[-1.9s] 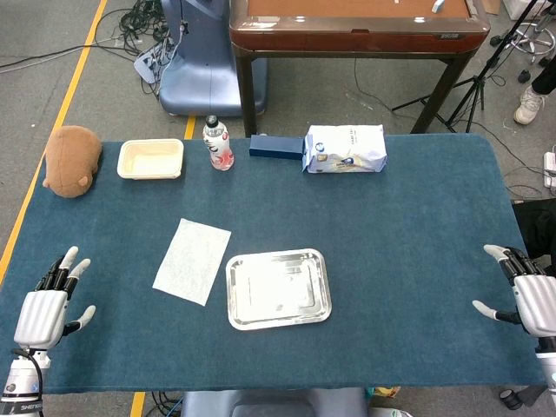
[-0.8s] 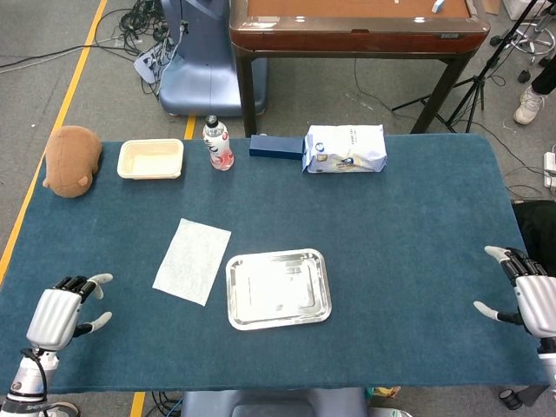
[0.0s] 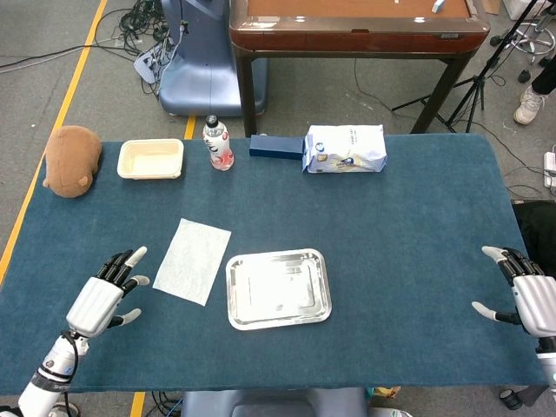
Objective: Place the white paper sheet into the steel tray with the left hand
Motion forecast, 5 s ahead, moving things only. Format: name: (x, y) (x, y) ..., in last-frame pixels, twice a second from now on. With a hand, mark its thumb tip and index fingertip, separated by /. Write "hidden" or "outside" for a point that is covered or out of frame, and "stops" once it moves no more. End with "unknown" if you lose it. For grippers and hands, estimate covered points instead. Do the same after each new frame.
left robot hand: (140, 311)/(148, 282) (149, 308)/(159, 284) (156, 307)/(165, 283) (161, 306)/(170, 284) (159, 303)/(169, 281) (158, 300)/(167, 278) (158, 297)/(166, 275) (160, 296)/(167, 274) (162, 295)/(170, 273) (163, 294)/(170, 273) (166, 288)/(169, 275)

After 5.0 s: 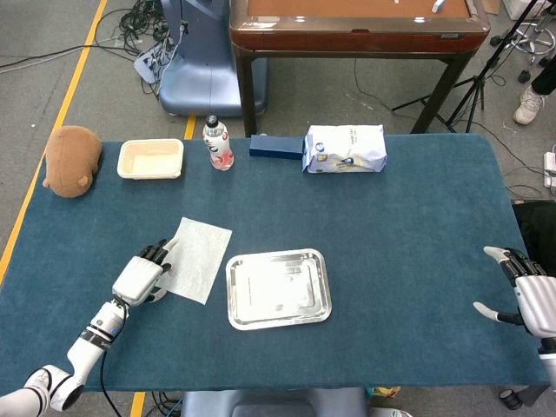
white paper sheet: (193, 260) (194, 258) (194, 258) (191, 260) (187, 259) (189, 258) (200, 270) (211, 276) (223, 279) (235, 287) (249, 293)
left robot hand: (166, 288)/(169, 275) (166, 284)/(167, 276) (164, 281)/(165, 277) (159, 277)/(160, 275) (154, 272)/(155, 270) (159, 272)/(159, 270) (175, 286)/(176, 284) (184, 293)/(186, 290) (193, 292)/(196, 290) (204, 297)/(206, 295) (215, 304)/(218, 301)
right robot hand: (474, 303)/(484, 248) (474, 303)/(483, 248) (474, 304)/(484, 248) (474, 304)/(484, 249) (474, 304)/(484, 249) (474, 304)/(484, 249) (477, 303)/(488, 248) (480, 302)/(492, 247) (486, 301)/(500, 245) (506, 302)/(524, 246) (517, 302)/(537, 249)

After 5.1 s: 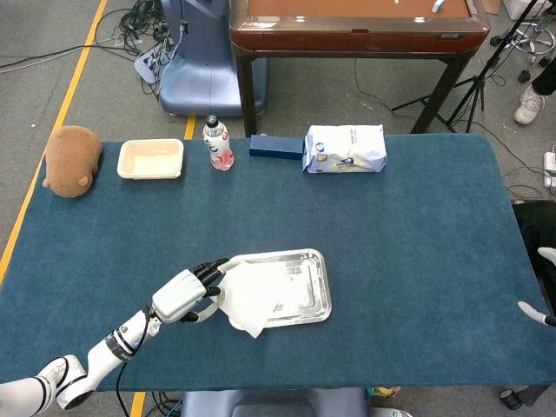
white paper sheet: (252, 294) (254, 295) (257, 298) (259, 295) (264, 294) (268, 295) (275, 295) (277, 293) stops
left robot hand: (217, 305)/(220, 302) (219, 304)/(222, 302) (222, 305)/(225, 302) (226, 294)/(228, 292) (230, 288)/(234, 286) (232, 285)/(242, 275) (236, 286)/(252, 268) (240, 283)/(255, 261) (239, 277)/(254, 253) (224, 273)/(239, 243) (179, 279)/(191, 241)
right robot hand: (519, 302)/(539, 249) (518, 302)/(537, 249) (518, 303)/(537, 250) (516, 304)/(534, 251) (516, 304)/(534, 251) (516, 304)/(534, 251) (517, 304)/(535, 251) (519, 304)/(539, 251) (521, 304)/(542, 251) (517, 305)/(537, 251) (505, 304)/(523, 250)

